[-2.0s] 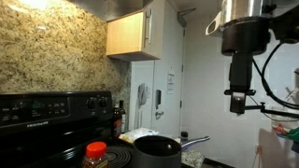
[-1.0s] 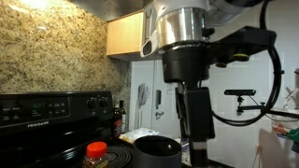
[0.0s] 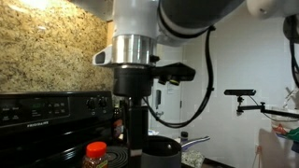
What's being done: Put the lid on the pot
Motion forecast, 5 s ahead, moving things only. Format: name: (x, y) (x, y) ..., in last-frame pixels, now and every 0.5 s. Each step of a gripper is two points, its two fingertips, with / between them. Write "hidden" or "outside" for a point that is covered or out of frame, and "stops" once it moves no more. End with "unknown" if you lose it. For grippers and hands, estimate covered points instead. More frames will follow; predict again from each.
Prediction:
gripper: (129, 142)/(135, 166) outside outside outside outside outside outside outside outside outside outside

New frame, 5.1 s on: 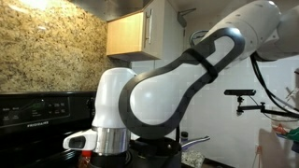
glass pot lid: hidden hidden (112, 165) (136, 141) (158, 131) (164, 137) (162, 141) (161, 144) (161, 145) (159, 146) (157, 147)
gripper: outside outside outside (136, 129)/(138, 130) (158, 120)/(159, 121) (163, 132)/(164, 134) (159, 134)/(160, 136) (159, 137)/(160, 139) (158, 137)/(160, 139) (156, 139)/(158, 141) (154, 140)/(156, 142)

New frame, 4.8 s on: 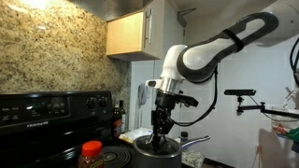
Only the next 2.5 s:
gripper: (155, 140)/(157, 142) (154, 140)/(157, 142) (156, 138)/(165, 146) (162, 109)/(178, 117) (196, 107)/(221, 112) (233, 113)/(256, 115)

